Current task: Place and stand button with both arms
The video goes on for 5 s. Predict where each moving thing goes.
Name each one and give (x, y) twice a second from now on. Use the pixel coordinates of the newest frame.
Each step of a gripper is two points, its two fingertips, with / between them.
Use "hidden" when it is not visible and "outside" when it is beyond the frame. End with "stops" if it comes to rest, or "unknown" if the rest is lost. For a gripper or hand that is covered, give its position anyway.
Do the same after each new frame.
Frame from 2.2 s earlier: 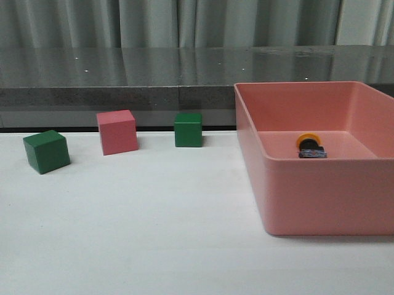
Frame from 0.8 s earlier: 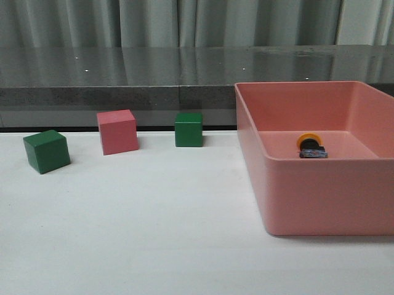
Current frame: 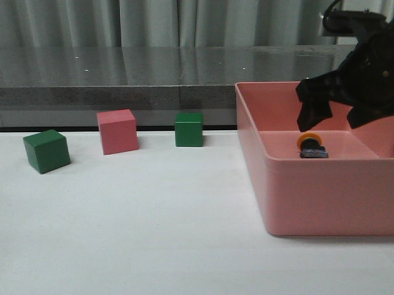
yellow-capped push button: (311, 147) (313, 148) (288, 98) (170, 108) (117, 173) (118, 197) stops
robot's right gripper: (310, 129)/(350, 127) (313, 165)/(337, 163) (299, 99)/(322, 98) (160, 108)/(172, 92) (125, 202)/(132, 181) (126, 214)/(136, 183) (189, 62)/(189, 62) outside outside outside outside

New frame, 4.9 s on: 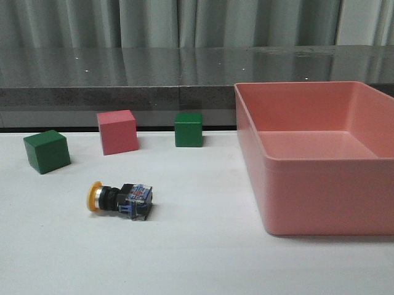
yellow-capped push button: (119, 200) (119, 200) (119, 200) (119, 200) (119, 200) (119, 200) (119, 200) (120, 190) (120, 168) (114, 148) (102, 136)
robot's left gripper: outside outside (20, 134)/(46, 150) (96, 165)/(100, 188) (111, 165)/(111, 192) (109, 169)/(102, 198) (112, 172)/(110, 198) (113, 188)/(110, 214) (116, 202)/(115, 215) (98, 109)/(95, 124) (100, 117)/(86, 133)

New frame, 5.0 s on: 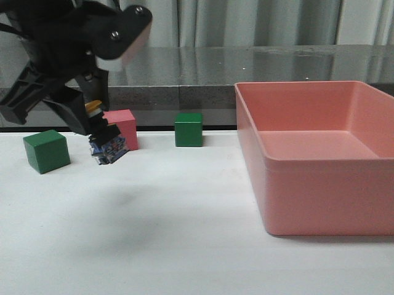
yellow-capped push button: (103, 132) (92, 177) (95, 179) stops
robot's left gripper: (99, 114)/(86, 130) (94, 155)/(78, 170) (105, 147)/(75, 178) (36, 89)/(28, 103) outside outside outside outside outside outside outside

